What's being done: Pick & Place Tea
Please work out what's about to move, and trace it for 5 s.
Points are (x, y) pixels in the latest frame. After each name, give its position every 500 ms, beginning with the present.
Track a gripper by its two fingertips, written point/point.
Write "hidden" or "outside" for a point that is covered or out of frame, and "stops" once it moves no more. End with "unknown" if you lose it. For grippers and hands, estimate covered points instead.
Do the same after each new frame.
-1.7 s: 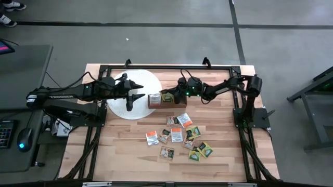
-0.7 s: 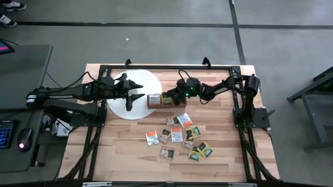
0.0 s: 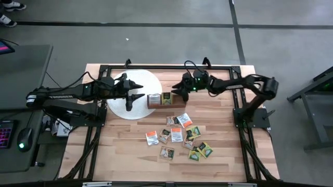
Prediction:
robot's right gripper: (171, 92)/(172, 88) (189, 106)/(189, 102) (205, 130)/(204, 125) (210, 141)/(207, 136) (204, 143)/(201, 138) (203, 145)/(200, 139) (204, 146)/(201, 141) (204, 147)/(201, 142) (204, 147)/(201, 142) (203, 145)/(202, 143) (202, 142)/(202, 142)

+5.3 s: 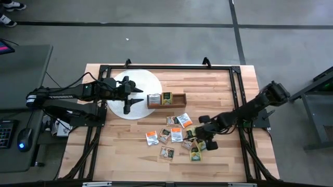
green tea bag: (201, 145) (198, 139) (195, 132) (193, 131) (193, 132) stops
robot's right gripper: (201, 137)/(201, 137) (194, 127)/(194, 127) (195, 124)/(195, 124) (192, 129)/(192, 125) (190, 130)/(190, 124) (190, 129)/(190, 125) (190, 129)/(190, 126) (190, 127)/(190, 127) (191, 130)/(191, 129) (190, 132)/(190, 127) (189, 132)/(189, 127)

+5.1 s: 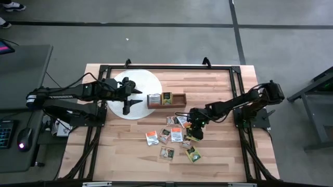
green tea bag: (193, 135) (193, 135) (193, 135) (193, 136) (192, 136) (192, 136) (190, 138) (189, 139) (190, 136) (188, 127) (175, 103)
robot's right gripper: (190, 133)/(190, 129) (192, 136)/(193, 131) (189, 135)/(189, 130) (189, 136)/(190, 131) (188, 133)/(189, 128) (190, 133)/(190, 128) (189, 137)/(189, 132) (189, 134)/(189, 133) (188, 130)/(188, 130) (185, 120)/(185, 119) (175, 101)/(175, 101)

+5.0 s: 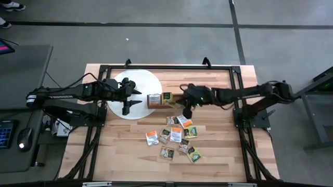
green tea bag: (175, 103) (166, 97) stops
robot's right gripper: (175, 101)/(175, 101) (166, 93)/(166, 93) (165, 95)/(165, 95) (166, 94)/(166, 94) (165, 96)/(166, 93) (166, 95)/(167, 90) (165, 92)/(165, 87) (163, 94)/(162, 89) (163, 98)/(162, 93) (164, 99)/(163, 96) (163, 98)/(163, 96)

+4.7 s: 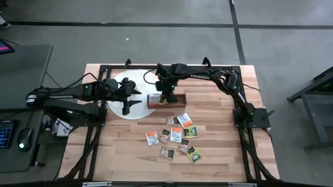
green tea bag: (164, 99) (164, 99) (163, 97) (167, 96) (171, 96) (175, 96) (167, 96) (167, 98) stops
robot's right gripper: (163, 99)/(162, 96) (163, 97)/(163, 97) (162, 95)/(162, 95) (161, 92)/(161, 92) (163, 92)/(163, 92) (174, 92)/(174, 92) (169, 91)/(169, 91) (168, 94)/(168, 94) (168, 95)/(168, 95) stops

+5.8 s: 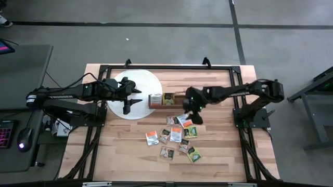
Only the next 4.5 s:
green tea bag: (190, 132) (190, 132) (190, 132) (190, 132) (190, 132) (189, 131) (189, 130) (190, 130) (185, 116) (180, 101)
robot's left gripper: (142, 92)/(142, 100) (142, 92)/(142, 100) (142, 92)/(142, 100) (142, 93)/(142, 100) (142, 93)/(142, 100) (142, 93)/(142, 100) (142, 93)/(142, 100) (142, 94)/(142, 101) (148, 96)/(148, 103) (160, 96)/(160, 103)
robot's right gripper: (186, 120)/(184, 115) (190, 131)/(187, 123) (191, 134)/(188, 126) (193, 134)/(191, 127) (194, 134)/(192, 126) (195, 132)/(195, 127) (194, 129)/(194, 129) (193, 130)/(193, 130) (191, 120)/(191, 120) (183, 102)/(183, 102)

